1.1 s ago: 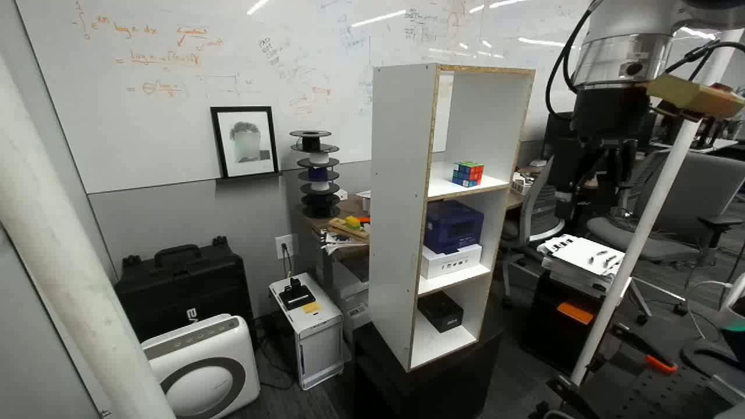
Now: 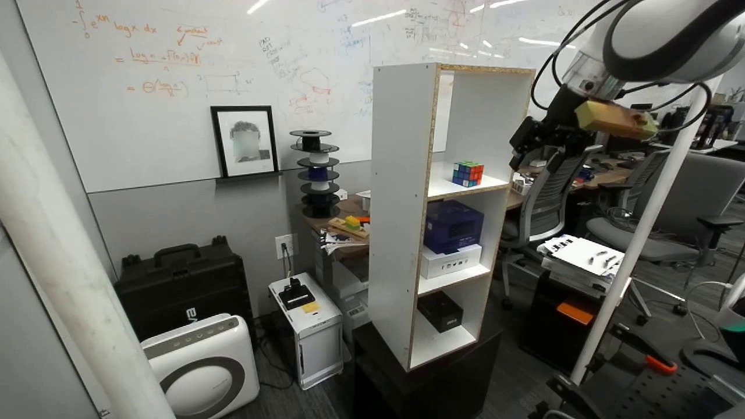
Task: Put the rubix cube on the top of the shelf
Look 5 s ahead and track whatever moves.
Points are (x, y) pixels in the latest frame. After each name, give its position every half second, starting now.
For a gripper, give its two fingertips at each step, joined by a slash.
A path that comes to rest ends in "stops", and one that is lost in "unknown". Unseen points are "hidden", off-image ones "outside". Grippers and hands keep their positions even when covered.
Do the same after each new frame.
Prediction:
Rubik's cube: (468, 173) (468, 173) (468, 173) (459, 175) (462, 178) (488, 156) (504, 102) (506, 46) (491, 41) (483, 55) (483, 55)
gripper: (547, 171)/(513, 169) (508, 188)/(478, 186) (481, 177)/(454, 177) (459, 176)/(441, 176) (463, 178)/(444, 176) (489, 157)/(468, 150) (517, 119)/(493, 111) (509, 46)/(485, 31) (501, 54)/(480, 41) (499, 40)/(470, 22) (495, 30)/(459, 12)

